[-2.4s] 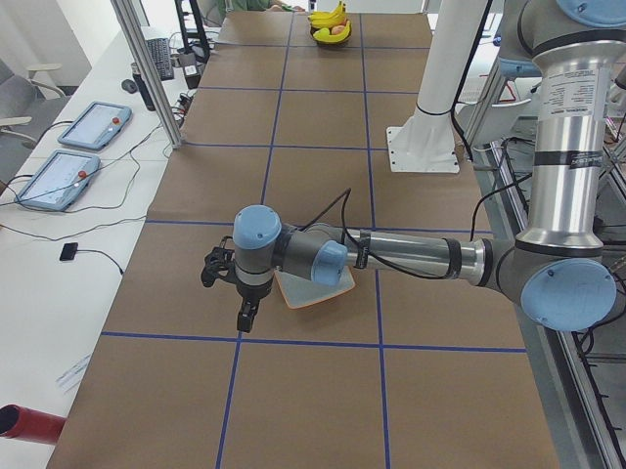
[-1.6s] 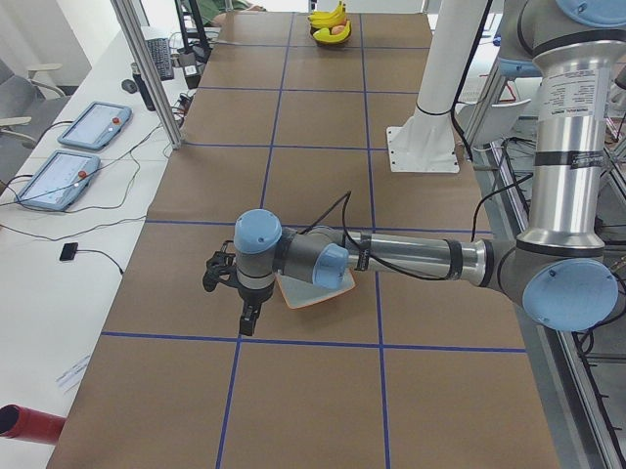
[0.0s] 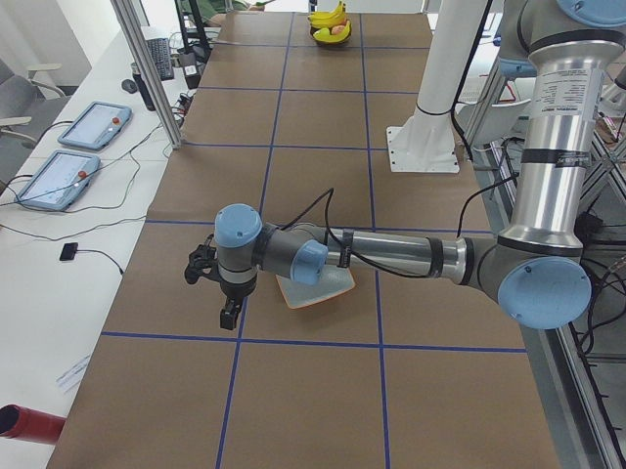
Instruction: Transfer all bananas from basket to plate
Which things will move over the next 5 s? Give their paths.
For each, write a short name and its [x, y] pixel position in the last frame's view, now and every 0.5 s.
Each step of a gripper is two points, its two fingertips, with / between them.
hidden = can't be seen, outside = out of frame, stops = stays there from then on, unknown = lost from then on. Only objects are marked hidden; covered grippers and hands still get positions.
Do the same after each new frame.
robot's right gripper: [314, 11]/[316, 6] [311, 10]/[313, 3] [318, 10]/[317, 2] [326, 11]/[324, 3] [330, 13]/[328, 5] [333, 13]/[331, 6] [336, 13]/[333, 6] stops

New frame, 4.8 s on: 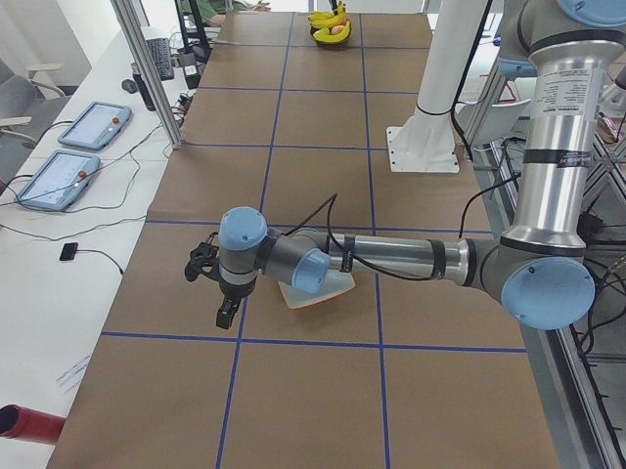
yellow banana: [328, 15] [328, 15] [327, 15] [325, 15] [324, 15] hidden hidden hidden hidden hidden [287, 72]
robot's left gripper: [227, 323]/[242, 292] [228, 323]/[242, 292] [228, 324]/[243, 293] [228, 323]/[243, 292] [232, 316]/[247, 285] [234, 316]/[248, 284] [232, 314]/[246, 283] [227, 310]/[240, 279] [207, 271]/[220, 241] [221, 204]/[231, 176] [250, 156]/[257, 130]
robot's right gripper: [337, 14]/[335, 10] [337, 15]/[334, 11] [337, 17]/[335, 13] [337, 17]/[335, 14] [335, 16]/[333, 13] [335, 5]/[333, 2] outside outside [278, 37]/[277, 34] [289, 65]/[287, 62] [300, 76]/[298, 74]

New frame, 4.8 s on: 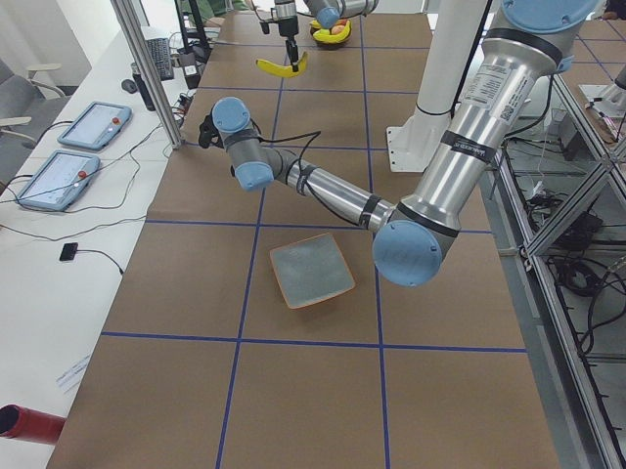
yellow banana: [283, 68] [293, 78] [299, 79] [305, 78] [309, 78] [311, 77] [312, 77] [313, 77] [312, 77] [312, 77] [315, 81]
robot's left gripper: [242, 171]/[250, 144] [264, 133]/[267, 107] [281, 112]/[280, 86] [293, 99]/[290, 73] [301, 95]/[299, 70] [300, 96]/[298, 71] [303, 97]/[301, 74] [304, 95]/[302, 76] [304, 92]/[303, 82] stops
robot's right gripper: [296, 72]/[294, 70] [307, 82]/[305, 80] [316, 86]/[315, 85] [319, 87]/[317, 86] [322, 87]/[320, 86] [324, 84]/[322, 84] [325, 84]/[323, 84] [325, 85]/[323, 84] [324, 85]/[322, 84] [322, 83]/[320, 81] [317, 74]/[317, 74]

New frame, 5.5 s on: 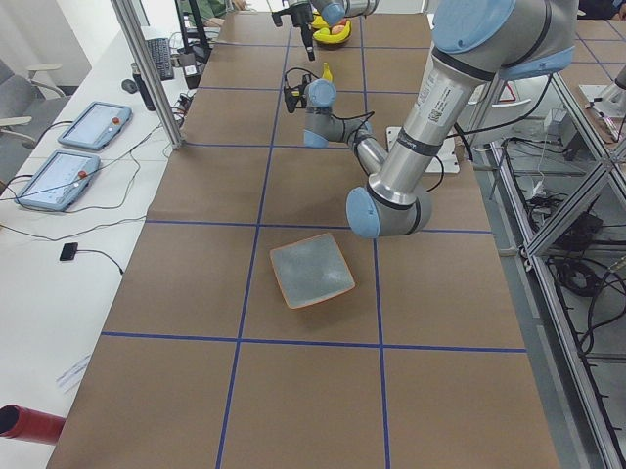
yellow banana: [317, 86] [309, 133] [301, 180] [307, 217] [317, 249] [315, 258] [313, 267] stops
robot's left gripper: [307, 100]/[305, 91] [287, 128]/[285, 119] [280, 186]/[278, 176] [296, 233]/[294, 223] [303, 258]/[301, 248] [304, 271]/[303, 260] [300, 277]/[299, 256] [282, 286]/[281, 255] [248, 278]/[248, 246] [236, 273]/[237, 241] [234, 272]/[236, 240]
robot's right gripper: [312, 59]/[312, 60] [300, 41]/[302, 43] [286, 47]/[288, 43] [285, 50]/[286, 43] [288, 52]/[287, 44] [288, 52]/[288, 45] [288, 52]/[288, 45] [289, 51]/[288, 44] [295, 39]/[294, 31] [301, 21]/[298, 12] [316, 20]/[313, 12]

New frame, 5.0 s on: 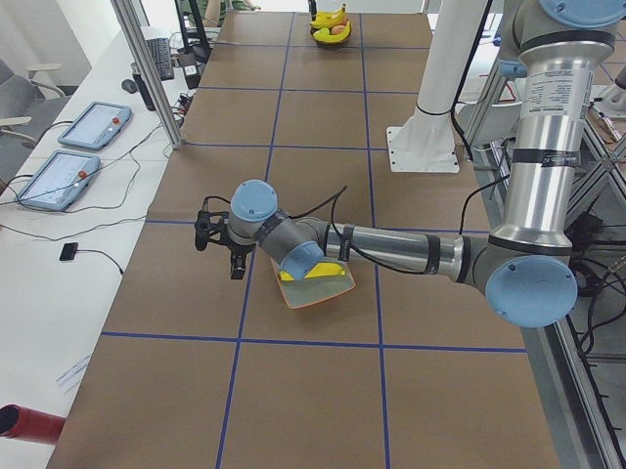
robot's right gripper: [315, 20]/[312, 11] [326, 21]/[323, 12] [337, 21]/[334, 12] [339, 22]/[335, 13] [338, 22]/[334, 13] [339, 22]/[335, 14] [339, 22]/[336, 15] stops

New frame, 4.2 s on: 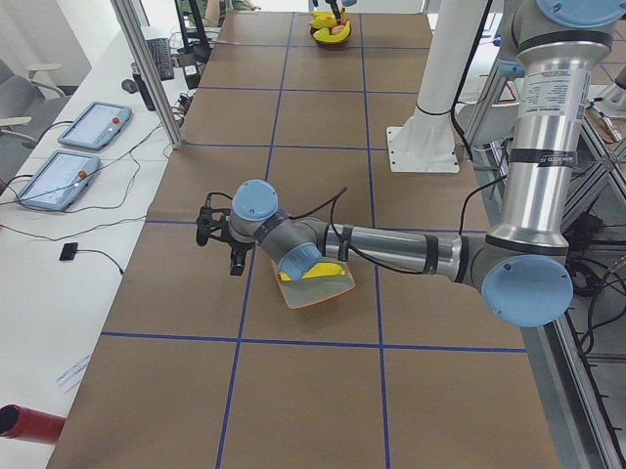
yellow banana: [329, 20] [325, 15] [322, 10] [318, 5] [289, 8] [264, 17] [271, 51] [290, 67] [302, 72] [308, 73] [315, 75]
robot's left gripper: [234, 267]/[238, 236] [234, 267]/[238, 236] [234, 267]/[238, 235] [235, 267]/[238, 235] [231, 259]/[233, 228] [227, 220]/[228, 192] [242, 159]/[241, 133] [272, 122]/[266, 97] [300, 103]/[293, 79] [308, 97]/[301, 73] [307, 97]/[301, 74]
robot's right gripper: [340, 23]/[338, 17] [340, 23]/[338, 19] [340, 20]/[338, 16] [333, 8]/[330, 4] [299, 3]/outside [272, 24]/[272, 20] [281, 58]/[280, 56] [305, 74]/[304, 71] [316, 81]/[315, 79] [321, 84]/[320, 82] [328, 85]/[327, 84]

